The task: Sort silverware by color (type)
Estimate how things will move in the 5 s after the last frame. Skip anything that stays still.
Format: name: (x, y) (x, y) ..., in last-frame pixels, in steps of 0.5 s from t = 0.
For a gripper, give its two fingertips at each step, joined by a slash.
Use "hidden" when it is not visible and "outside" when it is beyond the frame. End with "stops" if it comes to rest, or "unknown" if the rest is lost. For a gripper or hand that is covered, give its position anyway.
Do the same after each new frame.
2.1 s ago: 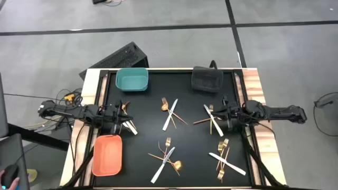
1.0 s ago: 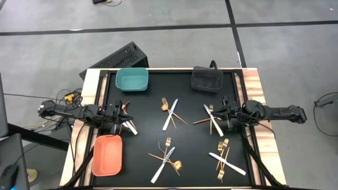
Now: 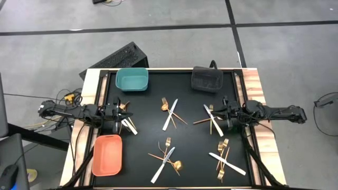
silver knife with pale gold handle: (213, 120) (213, 120) (213, 120) (213, 120) (213, 120) (214, 120) (212, 103) (209, 82) (206, 75) stops
left gripper: (133, 113)/(133, 115) (131, 108)/(132, 110) (130, 103)/(132, 105) (130, 95)/(131, 98) (132, 94)/(133, 96) (132, 94)/(134, 97) (133, 95)/(134, 98) (133, 95)/(135, 98) (133, 95)/(135, 99) (133, 95)/(135, 99) (135, 97)/(137, 100)
right gripper: (211, 112)/(211, 114) (210, 110)/(210, 111) (210, 107)/(210, 109) (215, 113)/(215, 118) (212, 119)/(211, 125) (214, 119)/(212, 122) (211, 102)/(210, 104) (208, 81)/(207, 83) (207, 74)/(206, 77) (204, 78)/(203, 82) (191, 87)/(189, 95)

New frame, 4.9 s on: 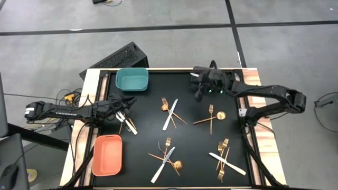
gold spoon: (211, 118) (211, 118) (211, 118) (211, 118) (211, 118) (211, 118) (210, 119) (210, 120) (191, 110) (177, 104) (174, 103)
left gripper: (135, 97)/(137, 100) (135, 98)/(137, 101) (142, 99)/(144, 102) (149, 100)/(151, 103) (154, 100)/(156, 104) (159, 101)/(160, 104) (159, 98)/(160, 102) (158, 96)/(160, 100) (162, 98)/(163, 102) (172, 96)/(173, 105) (175, 98)/(175, 102)
right gripper: (194, 84)/(193, 91) (176, 101)/(176, 108) (185, 106)/(184, 115) (194, 111)/(192, 122) (199, 114)/(198, 123) (203, 116)/(204, 124) (204, 119)/(204, 123) (200, 119)/(200, 121) (184, 105)/(184, 107) (176, 98)/(175, 100) (174, 96)/(174, 100)

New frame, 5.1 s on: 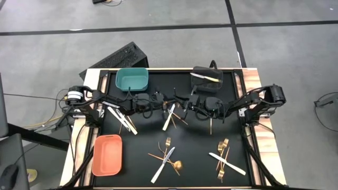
gold spoon: (174, 103) (161, 103) (137, 85) (136, 78) (138, 73) (132, 77) stops
left gripper: (175, 99)/(175, 101) (167, 98)/(167, 100) (143, 83)/(143, 85) (139, 76)/(139, 78) (142, 71)/(142, 75) (141, 75)/(138, 83) (153, 85)/(150, 96) (159, 89)/(156, 98) (156, 88)/(152, 97) (155, 93)/(151, 102) (152, 91)/(148, 100)
right gripper: (174, 96)/(174, 100) (175, 91)/(172, 99) (186, 91)/(183, 97) (185, 93)/(182, 99) (185, 96)/(183, 102) (189, 101)/(188, 108) (202, 114)/(201, 122) (207, 114)/(208, 120) (200, 106)/(200, 114) (197, 106)/(196, 113) (202, 112)/(203, 118)

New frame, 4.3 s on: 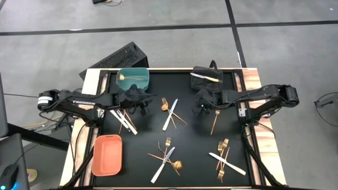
gold fork: (215, 120) (215, 120) (215, 120) (215, 120) (214, 119) (213, 119) (212, 118) (209, 118) (207, 118) (194, 117) (182, 115)
left gripper: (156, 94)/(152, 102) (153, 92)/(149, 101) (151, 89)/(147, 100) (149, 90)/(146, 101) (150, 95)/(146, 105) (151, 101)/(147, 110) (152, 104)/(147, 113) (153, 105)/(148, 114) (153, 106)/(148, 115) (158, 106)/(157, 113) (163, 104)/(165, 111)
right gripper: (195, 103)/(194, 111) (200, 110)/(200, 116) (205, 116)/(207, 122) (208, 119)/(211, 124) (209, 119)/(212, 123) (209, 118)/(212, 122) (208, 119)/(212, 121) (207, 119)/(209, 121) (205, 120)/(207, 121) (193, 118)/(195, 119) (183, 116)/(184, 118)

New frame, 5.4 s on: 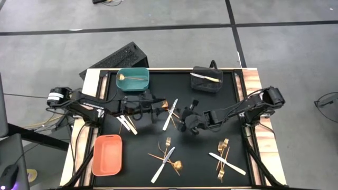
gold fork: (175, 112) (171, 110) (160, 107) (149, 104) (119, 133) (108, 144) (107, 153) (111, 160) stops
left gripper: (166, 99)/(168, 108) (166, 100)/(167, 106) (157, 101)/(157, 105) (148, 102)/(148, 105) (119, 128)/(117, 129) (109, 140)/(107, 140) (111, 141)/(106, 143) (132, 129)/(127, 134) (148, 117)/(149, 124) (147, 113)/(149, 119) (146, 111)/(149, 117)
right gripper: (179, 117)/(180, 119) (176, 116)/(176, 118) (176, 113)/(175, 119) (176, 111)/(173, 120) (176, 112)/(174, 121) (177, 114)/(175, 123) (179, 118)/(177, 127) (188, 124)/(186, 134) (204, 133)/(202, 143) (216, 145)/(213, 154) (225, 156)/(221, 163)

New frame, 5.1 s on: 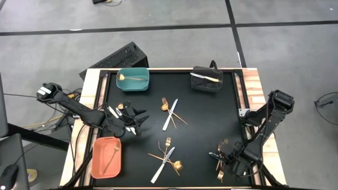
silver knife with pale gold handle: (228, 164) (228, 164) (228, 163) (218, 133) (209, 104) (202, 81) stops
right gripper: (226, 157)/(221, 164) (229, 161)/(226, 166) (228, 161)/(227, 164) (220, 132)/(218, 135) (212, 103)/(210, 106) (205, 81)/(203, 85) (203, 87)/(201, 94) (198, 112)/(196, 117) (196, 118)/(193, 123) (187, 119)/(184, 123) (182, 118)/(179, 122)

